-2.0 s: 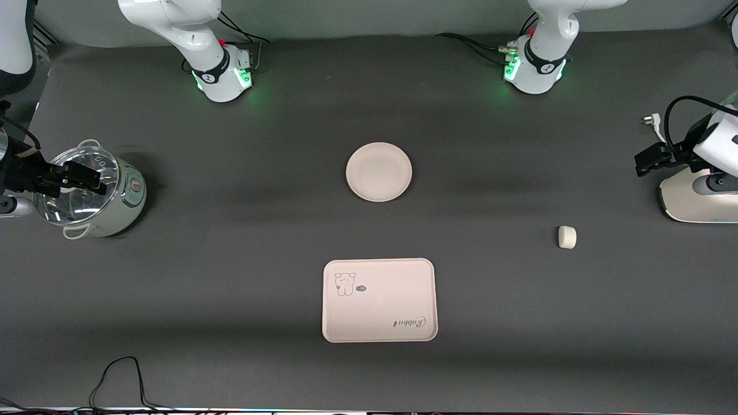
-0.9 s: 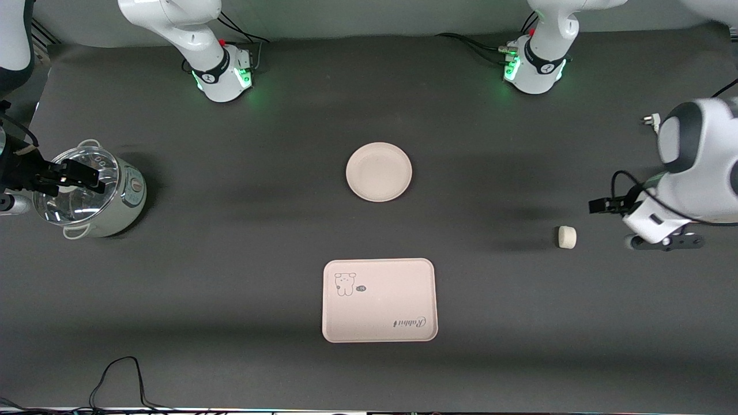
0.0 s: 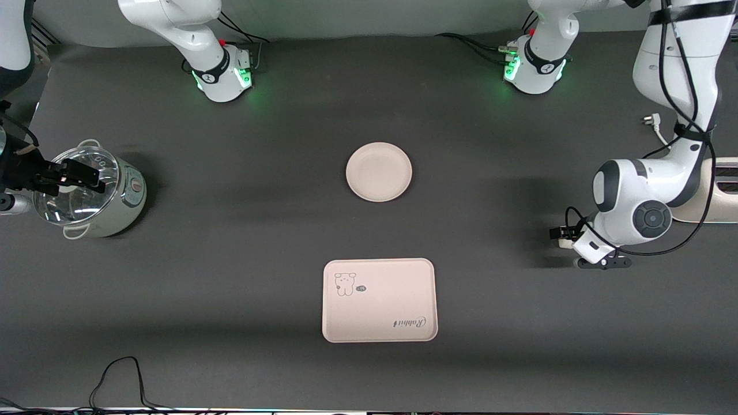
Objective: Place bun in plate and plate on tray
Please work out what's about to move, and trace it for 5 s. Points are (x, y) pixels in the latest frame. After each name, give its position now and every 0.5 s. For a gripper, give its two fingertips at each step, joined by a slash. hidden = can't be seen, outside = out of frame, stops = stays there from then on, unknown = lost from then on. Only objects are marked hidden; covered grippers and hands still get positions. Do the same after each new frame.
white bun: (566, 237) (567, 237) (578, 231) (638, 183) (634, 163) (507, 186) hidden hidden hidden hidden hidden
robot's left gripper: (555, 235)/(586, 234) (557, 237)/(584, 235) (568, 233)/(583, 232) (631, 186)/(652, 184) (634, 161)/(658, 158) (496, 196)/(514, 190) (398, 179)/(414, 174) (378, 175)/(392, 170) (370, 173)/(386, 168) (380, 186)/(408, 173) (486, 199)/(522, 185)
robot's right gripper: (59, 191)/(102, 189) (59, 191)/(102, 189) (60, 191)/(102, 189) (60, 191)/(102, 189) (61, 191)/(103, 189) (62, 191)/(104, 188) (62, 191)/(104, 188) (62, 191)/(104, 188) (63, 191)/(104, 188) (63, 191)/(105, 188) (76, 190)/(118, 186)

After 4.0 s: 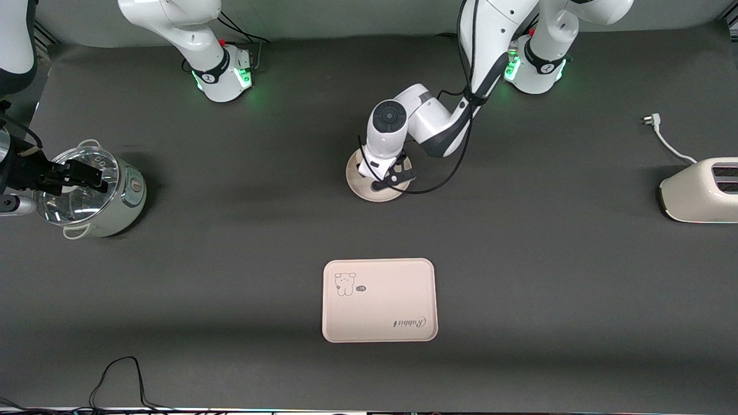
robot's left gripper: (370, 174)/(387, 168) (381, 186)/(409, 173) (488, 200)/(524, 185) (588, 197)/(630, 184) (639, 184)/(686, 176) (636, 182)/(684, 176) (648, 180)/(698, 172) (670, 177)/(724, 168) (688, 177)/outside stops
robot's right gripper: (63, 191)/(104, 188) (63, 191)/(105, 188) (76, 190)/(118, 185) (157, 165)/(199, 162) (269, 120)/(310, 118) (299, 101)/(337, 95) (310, 131)/(344, 127) (324, 158)/(353, 155) (328, 170)/(356, 167) (329, 176)/(356, 173) (339, 177)/(349, 176)

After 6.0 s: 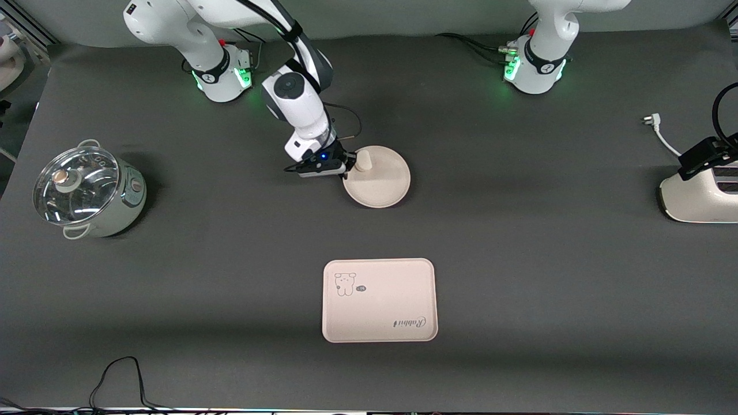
white bun: (363, 161) (362, 149) (366, 184) (373, 239) (371, 262) (370, 276) stops
round beige plate: (376, 176) (377, 167) (381, 204) (388, 260) (385, 283) (382, 297) stops
robot's left gripper: (685, 176)/outside (683, 179)/outside (681, 179)/(737, 170) (681, 180)/(737, 170) (679, 180)/(735, 171) (679, 181)/(735, 171) (679, 181)/(734, 171) (681, 181)/(737, 171) (680, 181)/(736, 172) (655, 188)/(704, 180) (647, 187)/(696, 179)
robot's right gripper: (343, 177)/(345, 177) (341, 166)/(342, 165) (345, 203)/(346, 203) (349, 260)/(351, 260) (348, 285)/(349, 286) (347, 292)/(348, 292) (343, 292)/(353, 294) (328, 283)/(358, 286) (231, 237)/(268, 239) (102, 179)/(143, 175) (68, 181)/(111, 178)

